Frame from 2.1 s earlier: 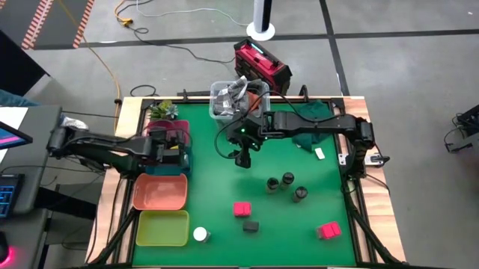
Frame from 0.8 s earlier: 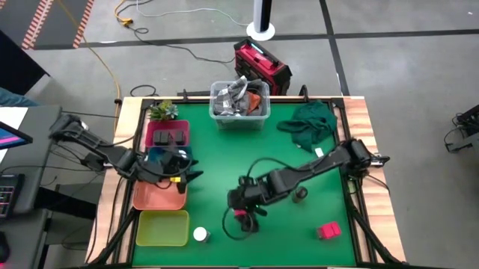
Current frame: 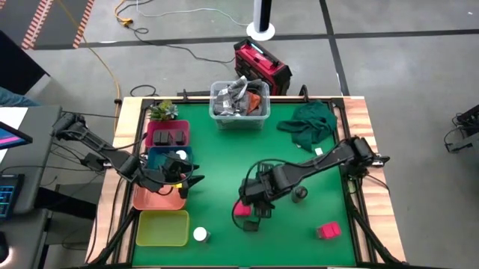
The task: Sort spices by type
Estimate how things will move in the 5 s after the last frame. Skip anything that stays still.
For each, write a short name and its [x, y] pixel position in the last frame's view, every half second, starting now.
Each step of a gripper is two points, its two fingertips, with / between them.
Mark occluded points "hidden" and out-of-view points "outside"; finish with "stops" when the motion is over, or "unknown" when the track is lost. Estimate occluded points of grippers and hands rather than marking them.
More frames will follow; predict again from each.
brown spice jar with black cap: hidden hidden hidden [272, 186] [272, 186] [272, 186] [272, 186] [272, 186] [272, 186] [265, 182] [248, 173]
robot's left gripper: [200, 167]/[204, 176] [198, 167]/[203, 176] [197, 167]/[202, 175] [195, 160]/[200, 169] [195, 156]/[200, 164] [194, 155]/[200, 163] [193, 152]/[199, 161] [193, 152]/[199, 160] [193, 152]/[199, 161] [195, 157]/[201, 166] [210, 162]/[213, 175]
robot's right gripper: [256, 200]/[258, 184] [268, 195]/[266, 179] [268, 192]/[267, 175] [272, 191]/[273, 175] [271, 190]/[272, 174] [270, 190]/[272, 175] [270, 194]/[272, 176] [270, 193]/[271, 175] [270, 195]/[271, 179] [266, 192]/[267, 180] [248, 176]/[250, 164]

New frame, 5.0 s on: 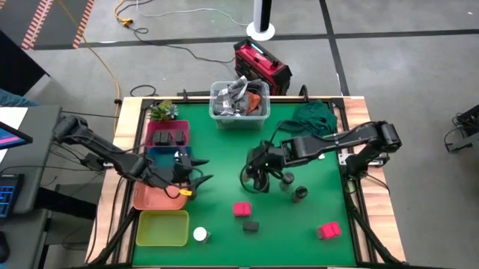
brown spice jar with black cap: [248, 173] [239, 166] [230, 162] [222, 161] [215, 160] [212, 160] [211, 160] [211, 160] [210, 159] [209, 157] [196, 154]
robot's left gripper: [210, 162]/[213, 175] [216, 159]/[220, 172] [226, 156]/[230, 170] [224, 154]/[229, 167] [220, 156]/[225, 168] [219, 155]/[224, 167] [221, 155]/[227, 167] [222, 157]/[226, 165] [220, 157]/[224, 165] [216, 156]/[221, 164] [198, 150]/[203, 157]
robot's right gripper: [248, 176]/[250, 164] [238, 166]/[242, 155] [237, 166]/[242, 156] [229, 163]/[235, 153] [219, 166]/[224, 155] [218, 166]/[224, 156] [218, 166]/[224, 156] [218, 166]/[224, 156] [217, 170]/[224, 156] [230, 161]/[236, 146] [229, 157]/[235, 142]

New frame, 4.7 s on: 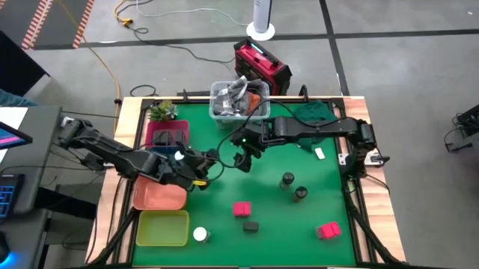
brown spice jar with black cap: [207, 156] [189, 152] [183, 164] [177, 175] [173, 184] [175, 186] [176, 189] stops
robot's left gripper: [210, 153]/[215, 161] [191, 149]/[197, 156] [181, 152]/[187, 158] [177, 172]/[181, 180] [176, 183]/[179, 190] [178, 182]/[181, 189] [180, 185]/[183, 193] stops
robot's right gripper: [234, 158]/[240, 143] [229, 160]/[235, 145] [229, 163]/[235, 148] [229, 167]/[234, 152] [228, 170]/[233, 155] [228, 173]/[233, 158] [221, 180]/[225, 165] [204, 184]/[207, 168] [187, 190]/[188, 171] [178, 192]/[178, 171] [179, 195]/[178, 174]

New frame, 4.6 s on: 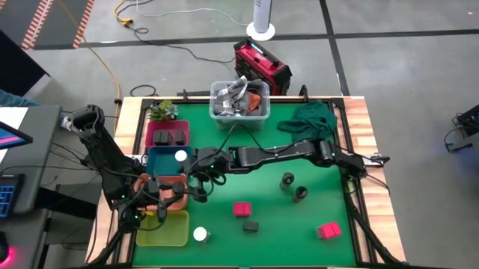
robot's left gripper: [182, 187]/[183, 196] [182, 186]/[183, 195] [180, 183]/[182, 191] [177, 184]/[179, 193] [179, 181]/[181, 189] [181, 176]/[185, 185] [182, 175]/[186, 185] [183, 178]/[187, 188] stops
robot's right gripper: [178, 192]/[178, 171] [179, 194]/[178, 173] [182, 197]/[181, 178] [184, 202]/[183, 183] [183, 202]/[183, 183] [183, 202]/[183, 183] [184, 201]/[183, 182] stops

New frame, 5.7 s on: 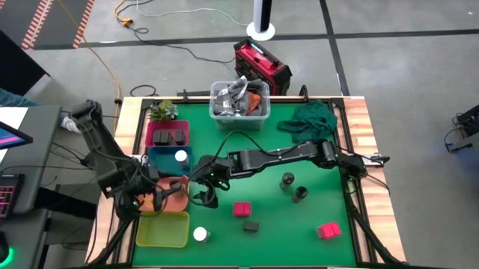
spice jar with white cap: [201, 235] [201, 235] [201, 235] [201, 235] [201, 235] [201, 235] [201, 235] [201, 235] [201, 235] [200, 221] [198, 197]
robot's left gripper: [177, 175]/[180, 188] [176, 169]/[180, 178] [184, 183]/[185, 195] [191, 212]/[188, 228] [200, 226]/[195, 242] [202, 226]/[197, 242] [206, 227]/[201, 243] [207, 230]/[200, 247] [207, 231]/[200, 246] [206, 232]/[201, 243] [202, 197]/[201, 209]
robot's right gripper: [193, 198]/[194, 181] [203, 191]/[206, 176] [223, 188]/[225, 172] [228, 180]/[231, 165] [229, 168]/[233, 153] [233, 169]/[237, 153] [233, 169]/[237, 153] stops

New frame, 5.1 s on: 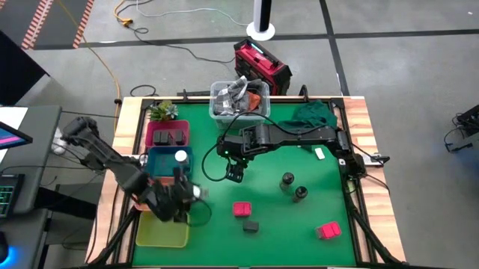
spice jar with white cap: [198, 193] [176, 163] [162, 158] [160, 155] [162, 156] [166, 159] stops
robot's left gripper: [200, 187]/[201, 199] [176, 156]/[180, 165] [158, 151]/[165, 158] [155, 149]/[164, 154] [163, 153]/[171, 156] [163, 156]/[172, 159] [166, 151]/[173, 158] [168, 149]/[175, 156] [168, 149]/[176, 156] [163, 154]/[170, 161] [164, 157]/[171, 163]
robot's right gripper: [229, 168]/[234, 153] [228, 168]/[233, 153] [228, 168]/[233, 153] [226, 169]/[231, 154] [224, 170]/[230, 155] [224, 170]/[229, 155] [224, 173]/[229, 158] [223, 173]/[228, 158] [219, 173]/[224, 158] stops

